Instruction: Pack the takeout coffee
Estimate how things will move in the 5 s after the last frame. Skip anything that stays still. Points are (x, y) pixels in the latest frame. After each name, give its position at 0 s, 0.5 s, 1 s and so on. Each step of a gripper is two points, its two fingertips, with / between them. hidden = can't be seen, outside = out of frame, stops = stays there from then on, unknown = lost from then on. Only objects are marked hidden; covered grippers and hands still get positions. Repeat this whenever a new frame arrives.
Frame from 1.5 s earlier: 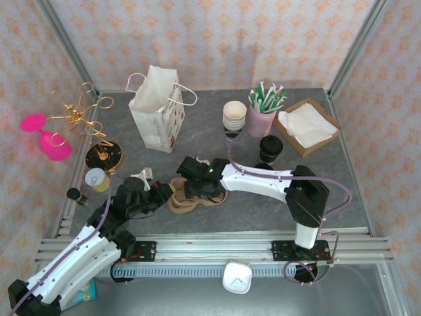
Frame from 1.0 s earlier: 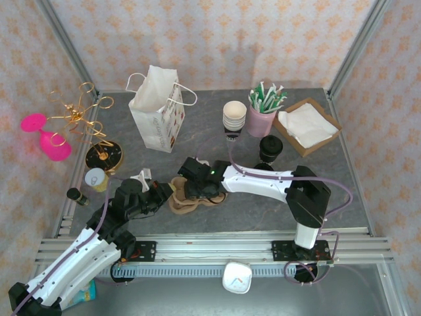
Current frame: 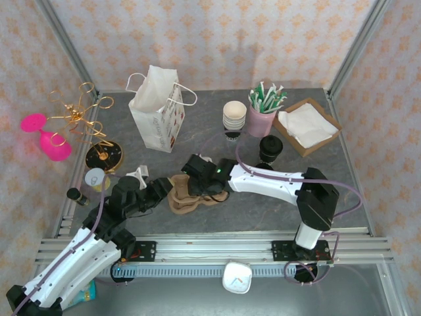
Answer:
brown pulp cup carrier: (199, 187) (206, 178) (214, 170) (218, 163) (224, 156) (233, 149) (243, 143) (244, 141) (240, 136) (234, 135) (231, 134)
brown pulp cup carrier: (198, 196) (198, 196) (198, 196) (202, 194) (206, 183) (221, 171) (238, 159) stops
robot's left gripper: (169, 187)/(173, 183) (153, 183)/(161, 177) (159, 202)/(169, 195) (172, 201)/(178, 195) (182, 195)/(184, 192) (203, 178)/(205, 176) (220, 167)/(224, 163) (211, 165)/(218, 158) (172, 156)/(181, 147) (144, 125)/(153, 112) (145, 115)/(151, 102)
robot's right gripper: (194, 189)/(204, 188) (198, 180)/(209, 180) (210, 170)/(220, 170) (213, 164)/(223, 165) (220, 156)/(230, 157) (231, 148)/(241, 149) (240, 142)/(250, 144) (240, 142)/(250, 144) (236, 137)/(246, 138) (228, 136)/(236, 136) (226, 136)/(235, 136)

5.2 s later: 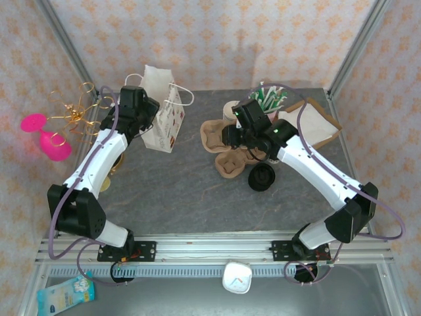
white paper bag: (158, 112) (164, 123) (169, 136) (170, 151) (187, 166) (187, 169) stops
brown pulp cup carrier: (231, 134) (231, 135) (229, 134) (224, 128) (211, 125) (185, 139) (184, 143) (184, 147) (185, 150) (185, 152) (185, 155)
robot's left gripper: (148, 115)/(153, 105) (145, 114)/(146, 114) (139, 130)/(140, 130) (147, 153)/(148, 153) (155, 159)/(155, 159) (149, 163)/(155, 158) (151, 158)/(155, 155) (152, 158)/(155, 157) stops
robot's right gripper: (226, 136)/(235, 136) (226, 136)/(235, 135) (224, 138)/(233, 137) (221, 132)/(230, 131) (209, 130)/(218, 128) (181, 141)/(190, 139) (180, 146)/(187, 144) (182, 149)/(190, 148) (187, 152)/(194, 151) (191, 155)/(197, 154) (186, 157)/(192, 156)

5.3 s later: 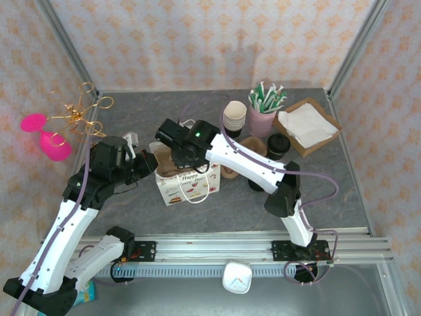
white paper bag: (187, 171) (187, 172) (187, 174) (187, 175) (187, 175) (187, 175) (186, 176) (182, 176) (180, 175) (183, 174) (188, 175)
brown pulp cup carrier: (184, 159) (184, 161) (184, 165) (185, 168) (185, 171) (185, 172) (185, 173) (183, 176) (182, 180) (185, 181) (189, 182)
robot's right gripper: (184, 162)/(190, 161) (183, 164)/(189, 163) (181, 170)/(187, 169) (182, 171)/(188, 170) (183, 172)/(189, 171) (179, 173)/(191, 171) (174, 173)/(194, 169) (170, 169)/(196, 164) (167, 162)/(194, 158) (163, 157)/(191, 153) (167, 145)/(194, 142)

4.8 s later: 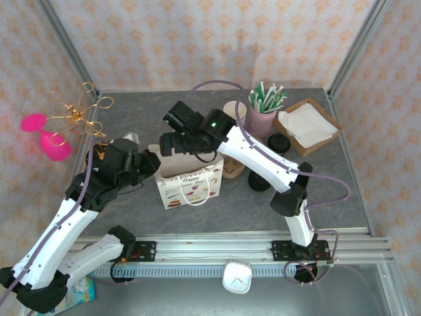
white paper bag: (188, 174) (188, 175) (188, 175) (188, 176) (188, 176) (188, 172) (184, 161) (186, 157) stops
brown pulp cup carrier: (189, 182) (189, 182) (190, 182) (190, 182) (190, 182) (189, 180) (185, 171) (189, 168) (191, 170) stops
robot's left gripper: (156, 159)/(157, 158) (152, 167)/(158, 163) (137, 152)/(150, 148) (149, 140)/(170, 143) (168, 143)/(188, 151) (179, 141)/(187, 144) (161, 136)/(161, 136) (167, 137)/(167, 137) (163, 143)/(170, 140) stops
robot's right gripper: (167, 149)/(195, 146) (167, 145)/(194, 142) (180, 148)/(208, 145) (190, 146)/(219, 145) (204, 146)/(233, 147) (208, 146)/(237, 148) (228, 137)/(255, 143) (268, 134)/(294, 142) (272, 141)/(295, 149) (268, 141)/(289, 145) (268, 138)/(290, 142)

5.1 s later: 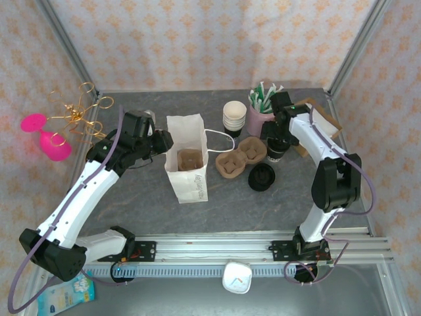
white paper bag: (187, 159) (187, 159) (187, 159) (187, 159) (187, 157) (183, 152) (179, 148) (177, 145) (175, 142) (170, 139) (172, 140)
brown pulp cup carrier: (191, 171) (191, 171) (191, 171) (191, 171) (189, 169) (182, 164) (177, 160) (175, 157) (174, 154) (164, 150) (165, 151)
black lidded coffee cup: (277, 148) (277, 148) (277, 148) (280, 148) (279, 148) (277, 150) (266, 149) (245, 144) (224, 138) (213, 127) (195, 129)
robot's left gripper: (162, 142)/(169, 139) (161, 142)/(169, 139) (161, 142)/(169, 139) (161, 142)/(169, 139) (161, 140)/(167, 138) (159, 134)/(160, 134) (155, 127)/(156, 127) (152, 124)/(152, 124) (151, 121)/(151, 120) (151, 113)/(151, 113) (156, 114)/(156, 114)
robot's right gripper: (268, 137)/(289, 141) (269, 139)/(288, 142) (271, 138)/(289, 142) (274, 140)/(292, 144) (275, 140)/(291, 143) (279, 140)/(295, 144) (261, 141)/(278, 143) (240, 144)/(257, 145) (223, 133)/(240, 135) (212, 122)/(229, 123) (196, 120)/(212, 121)

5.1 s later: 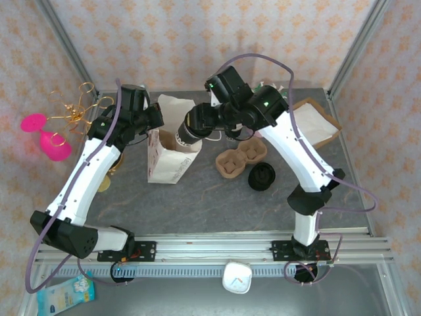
white paper bag: (172, 140) (187, 147) (193, 151) (194, 154) (194, 157) (194, 160) stops
brown pulp cup carrier: (166, 151) (185, 158) (191, 161) (192, 165) (193, 168) (193, 170) stops
black lidded coffee cup: (191, 130) (191, 140) (193, 151) (193, 155) (193, 160) (193, 163) (192, 165) (192, 167) stops
robot's left gripper: (157, 114)/(157, 114) (165, 122)/(165, 122) (174, 126)/(174, 126) (174, 135)/(174, 135) (172, 134)/(172, 134) (171, 136)/(171, 135) (168, 139)/(170, 137) (165, 140)/(167, 138) stops
robot's right gripper: (193, 122)/(209, 122) (190, 134)/(205, 133) (190, 148)/(205, 146) (189, 157)/(204, 154) (188, 163)/(202, 159) (188, 170)/(202, 166) (189, 174)/(203, 170) (188, 177)/(202, 173) (188, 177)/(202, 174) (188, 177)/(202, 173) (185, 174)/(203, 170)

